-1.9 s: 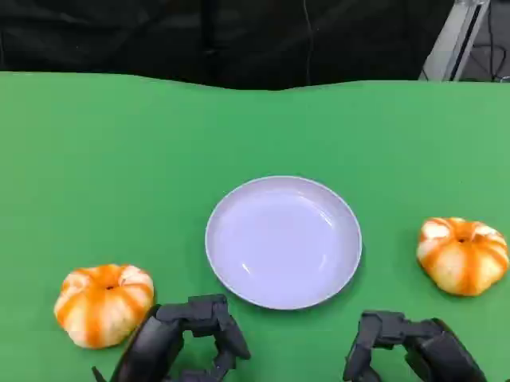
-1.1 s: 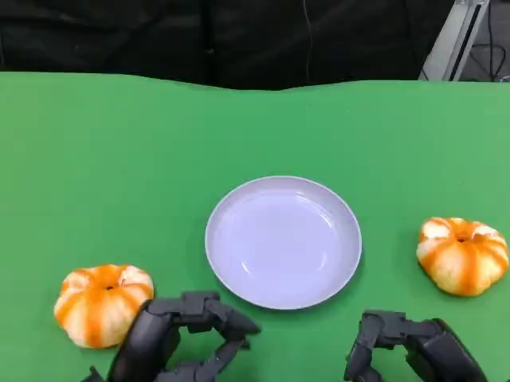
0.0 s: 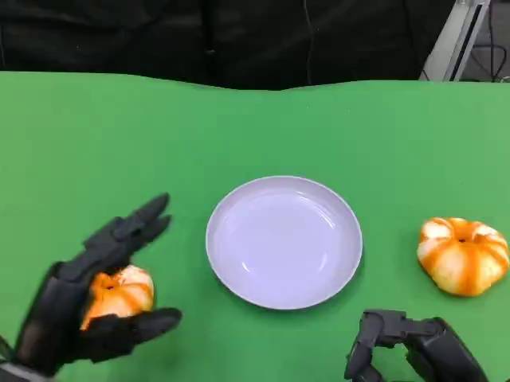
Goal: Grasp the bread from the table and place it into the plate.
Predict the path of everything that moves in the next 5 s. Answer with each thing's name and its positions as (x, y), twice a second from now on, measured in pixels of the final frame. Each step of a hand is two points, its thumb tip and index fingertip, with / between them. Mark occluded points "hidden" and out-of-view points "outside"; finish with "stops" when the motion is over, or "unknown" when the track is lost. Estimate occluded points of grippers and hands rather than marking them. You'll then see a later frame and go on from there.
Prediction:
orange-striped bread roll: (104, 305) (104, 305) (104, 305) (100, 297) (101, 288) (106, 286) (111, 283) (161, 248) (212, 221) (251, 220) (278, 227)
left robot hand: (178, 315)/(167, 197) (151, 328)/(151, 220) (128, 347)/(128, 258) (112, 338)/(118, 266) (108, 320)/(124, 262) (116, 320)/(125, 265) (124, 321)/(127, 269) (168, 290)/(174, 239) (214, 265)/(224, 214) (252, 260)/(264, 211) (277, 263)/(292, 218)

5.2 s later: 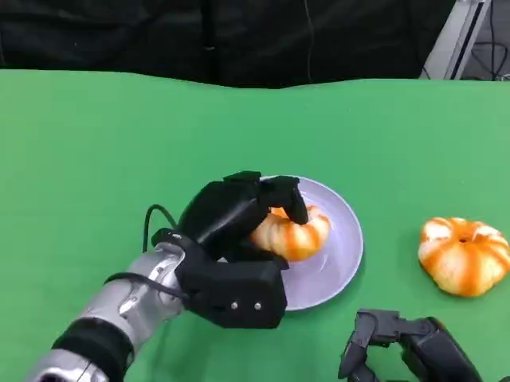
orange-striped bread roll: (288, 230) (290, 232) (290, 239) (297, 239) stops
lavender plate: (284, 242) (284, 241) (291, 236) (299, 231) stops
left robot hand: (285, 264)/(302, 221) (286, 259)/(307, 223) (292, 252)/(311, 216) (298, 234)/(316, 185) (283, 215)/(304, 161) (251, 200)/(270, 139) (202, 212)/(224, 139) (188, 246)/(210, 172) (185, 276)/(209, 200) (185, 307)/(212, 232) (194, 329)/(222, 258)

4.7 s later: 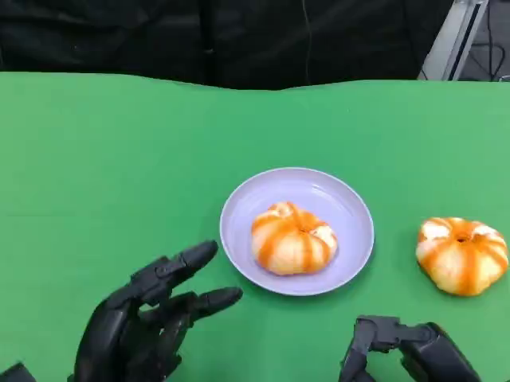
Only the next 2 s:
left robot hand: (186, 318)/(214, 245) (199, 336)/(228, 267) (230, 335)/(241, 279) (228, 347)/(253, 345) (229, 350)/(253, 362)

